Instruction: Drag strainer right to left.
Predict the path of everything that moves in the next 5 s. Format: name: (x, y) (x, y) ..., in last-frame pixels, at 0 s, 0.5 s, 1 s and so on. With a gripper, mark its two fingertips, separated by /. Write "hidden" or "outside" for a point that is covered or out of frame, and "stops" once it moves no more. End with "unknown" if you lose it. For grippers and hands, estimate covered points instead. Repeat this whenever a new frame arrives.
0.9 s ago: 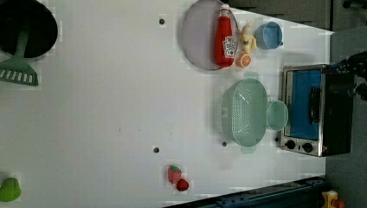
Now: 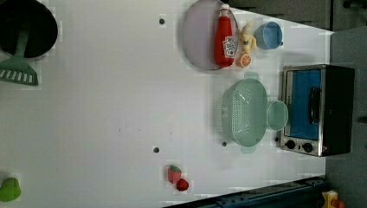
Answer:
green oval strainer: (243, 113) (243, 113) (243, 113) (243, 113) (239, 113) (225, 115) (211, 116) (197, 115) (183, 112) (162, 110) (146, 111)
black robot gripper: outside (260, 121)/(272, 144) (251, 110)/(259, 133) (241, 106)/(244, 130) (229, 104)/(229, 129) (211, 105)/(213, 130) (192, 106)/(198, 132) (177, 103)/(182, 131) (162, 99)/(167, 128) (141, 96)/(144, 127) (122, 98)/(124, 129)

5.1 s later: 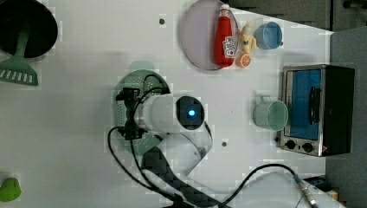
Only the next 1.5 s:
green oval strainer: (142, 111) (139, 113) (136, 115) (135, 115)
black robot gripper: (118, 98)/(120, 130) (175, 88)/(183, 122) (233, 78)/(245, 115) (265, 73)/(280, 111)

